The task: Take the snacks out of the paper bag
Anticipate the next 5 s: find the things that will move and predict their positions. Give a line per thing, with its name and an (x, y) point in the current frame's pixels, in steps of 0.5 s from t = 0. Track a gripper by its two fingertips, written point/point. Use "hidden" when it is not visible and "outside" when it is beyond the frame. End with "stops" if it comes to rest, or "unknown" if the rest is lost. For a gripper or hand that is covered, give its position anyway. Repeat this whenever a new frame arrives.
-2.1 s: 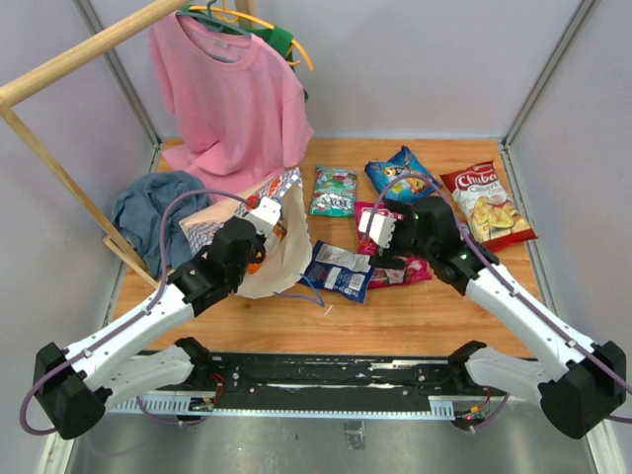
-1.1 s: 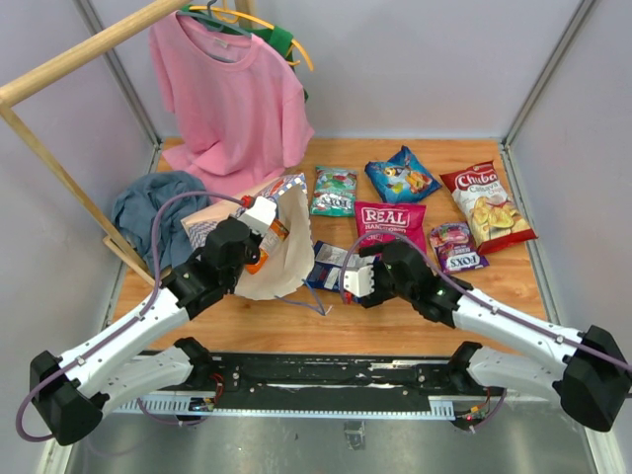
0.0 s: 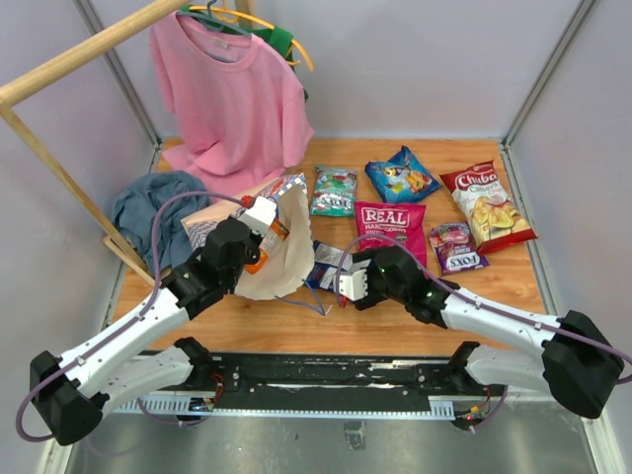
dark blue Burts crisp packet: (336, 271) (335, 272) (335, 274) (335, 273) (333, 274) (321, 281) (319, 291) (326, 289) (333, 288) (331, 273) (330, 259)
robot's left gripper: (248, 226)/(248, 226) (248, 226)/(248, 226) (247, 225)/(247, 225) (246, 225)/(246, 225) (246, 225)/(246, 225) (245, 224)/(245, 224) (244, 224)/(244, 224) (236, 221)/(236, 221) (230, 219)/(230, 219) stops
robot's right gripper: (366, 280)/(365, 250) (359, 268)/(359, 268) (359, 279)/(362, 244) (357, 308)/(351, 278) (345, 286)/(344, 281) (341, 270)/(341, 270) (334, 271)/(335, 270) (345, 299)/(345, 298) (345, 280)/(346, 279) (341, 252)/(341, 252) (334, 232)/(349, 218)

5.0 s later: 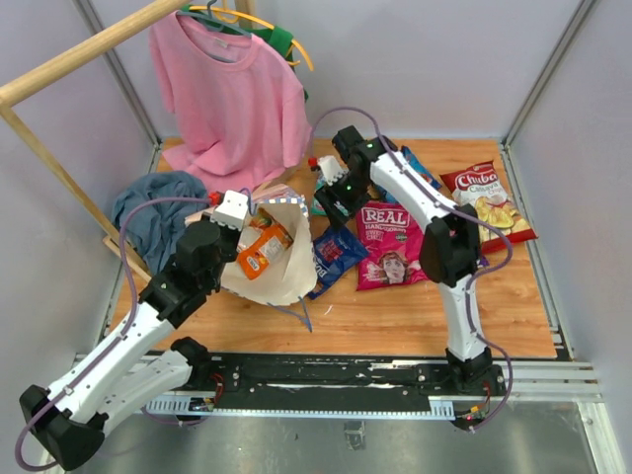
robot's right gripper: (334, 231)/(349, 217) (337, 234)/(361, 209) (256, 292)/(273, 260) (244, 279)/(269, 258) (244, 275)/(273, 258) (249, 294)/(276, 274) (253, 291)/(283, 272) (245, 272)/(276, 260) (248, 268)/(278, 256) (267, 262)/(270, 261) (264, 259)/(264, 259)

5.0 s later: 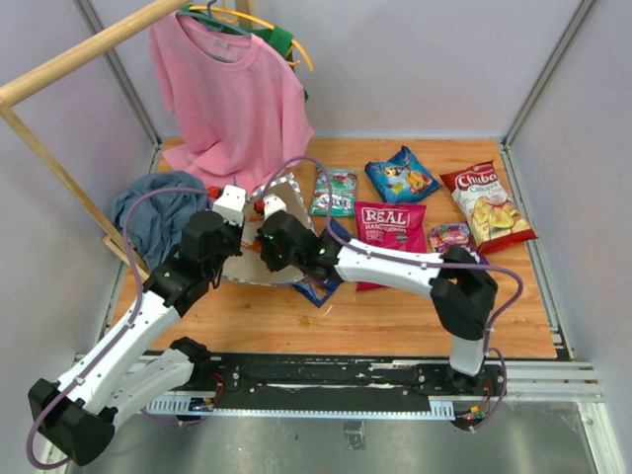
orange Fox's candy packet: (263, 240) (258, 246) (301, 236) (358, 221) (379, 224) (386, 235) (382, 235) (381, 235) stops
robot's left gripper: (237, 224)/(237, 224) (234, 222)/(234, 222) (232, 222)/(232, 222) (231, 222)/(231, 222) (231, 222)/(231, 222) (232, 223)/(232, 223) (232, 223)/(232, 223) (233, 223)/(233, 223) (234, 223)/(234, 223) (226, 202)/(226, 202) (220, 188)/(220, 188)
robot's right gripper: (262, 257)/(263, 257) (263, 258)/(264, 258) (320, 250)/(320, 249) (368, 222)/(368, 222) (387, 221)/(387, 221) (401, 232)/(401, 235) (407, 188)/(416, 211) (406, 232)/(429, 243) (407, 224)/(422, 230) (404, 224)/(412, 228) (396, 222)/(405, 226)

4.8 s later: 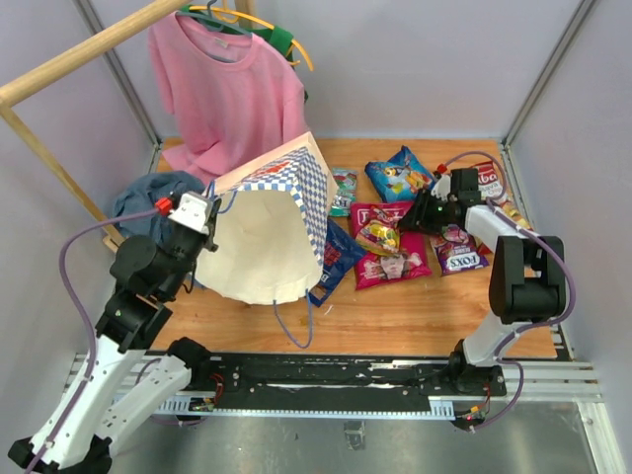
checkered paper bag: (267, 222) (269, 227) (248, 220) (253, 218) stops
orange Fox's candy packet: (378, 233) (376, 230) (375, 229) (374, 229) (372, 228) (377, 217) (371, 165) (362, 151) (362, 144) stops
robot's left gripper: (220, 197)/(220, 197) (227, 195)/(227, 195) (215, 202)/(215, 202) (205, 199)/(219, 194) (171, 173)/(206, 160) (178, 182)/(213, 173) (187, 197)/(220, 188) (189, 202)/(221, 193) stops
robot's right gripper: (397, 225)/(405, 228) (392, 217)/(407, 224) (389, 217)/(404, 224) (380, 212)/(397, 221) (378, 218)/(386, 222) (386, 214)/(387, 214) (376, 156)/(376, 157) (356, 126)/(356, 127) (347, 127)/(360, 134) (353, 129)/(378, 133) (361, 160)/(383, 157)

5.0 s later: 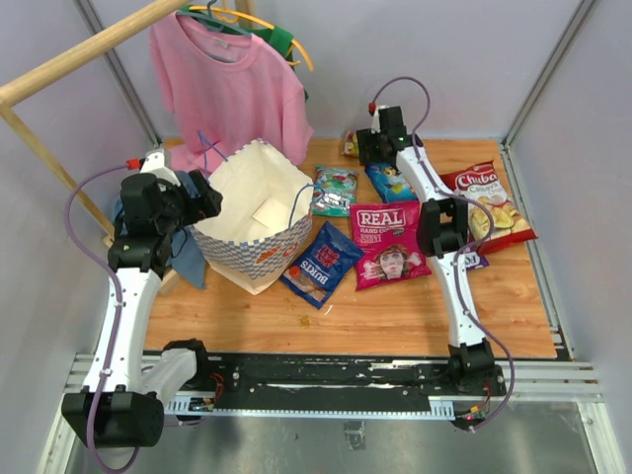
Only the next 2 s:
robot's left gripper: (187, 203)/(220, 195) (188, 203)/(221, 195) (188, 191)/(221, 184) (179, 181)/(216, 183) (186, 193)/(222, 198)
robot's right gripper: (361, 161)/(383, 157) (366, 163)/(393, 158) (364, 104)/(394, 102) (392, 176)/(425, 174) (413, 244)/(446, 243)

